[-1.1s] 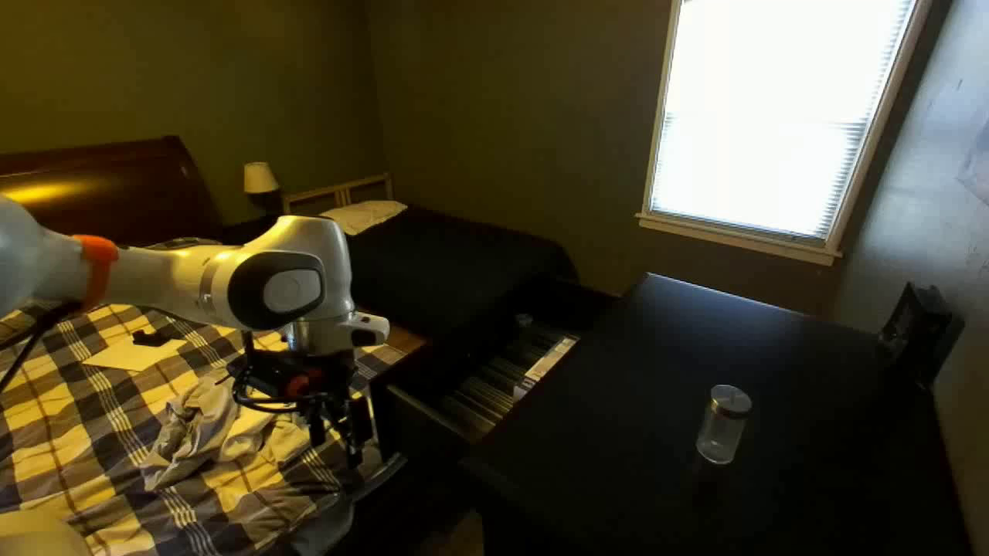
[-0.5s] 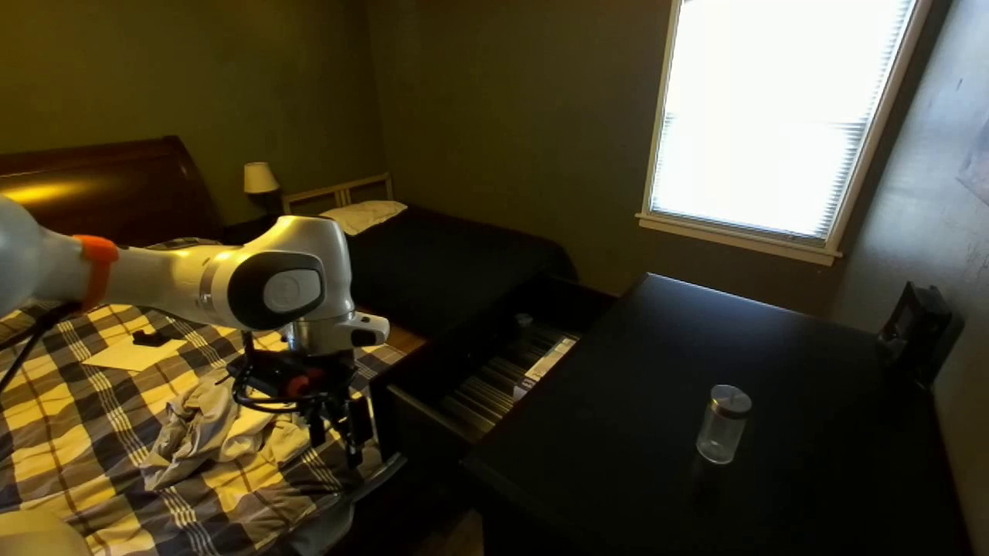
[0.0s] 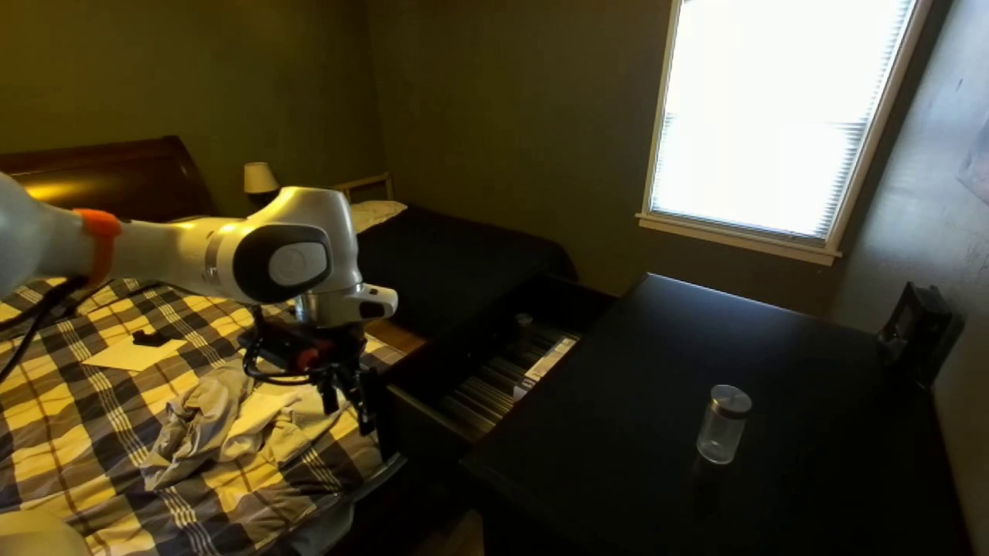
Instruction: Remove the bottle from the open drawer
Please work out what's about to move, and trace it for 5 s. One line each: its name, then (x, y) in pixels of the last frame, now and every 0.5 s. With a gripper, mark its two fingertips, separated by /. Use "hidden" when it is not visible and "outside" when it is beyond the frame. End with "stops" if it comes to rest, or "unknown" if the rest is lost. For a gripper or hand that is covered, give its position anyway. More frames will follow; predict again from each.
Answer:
gripper: (368, 433)/(334, 414) (418, 367)/(390, 345) (456, 338)/(443, 313) (484, 318)/(486, 293) (505, 313)/(519, 290) (506, 310)/(523, 289) (501, 316)/(518, 297) (506, 322)/(522, 305) (511, 333)/(527, 316) stops

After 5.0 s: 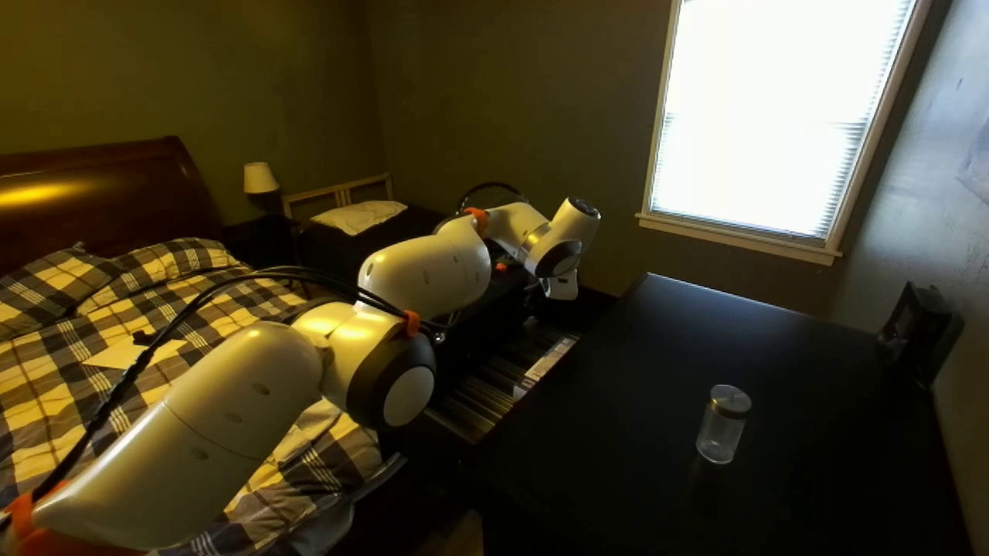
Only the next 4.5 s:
small clear bottle with metal lid: (522, 330) (522, 330) (522, 330) (527, 307) (555, 279) (605, 282) (636, 301) (652, 312) stops
gripper: (516, 331)/(534, 314) (519, 335)/(538, 317) (523, 333)/(533, 323) (520, 306)/(532, 299) (545, 270)/(563, 266) (605, 274)/(628, 273) (639, 299)/(664, 300) (635, 293)/(677, 293) (604, 266)/(645, 255) (552, 251)/(582, 237)

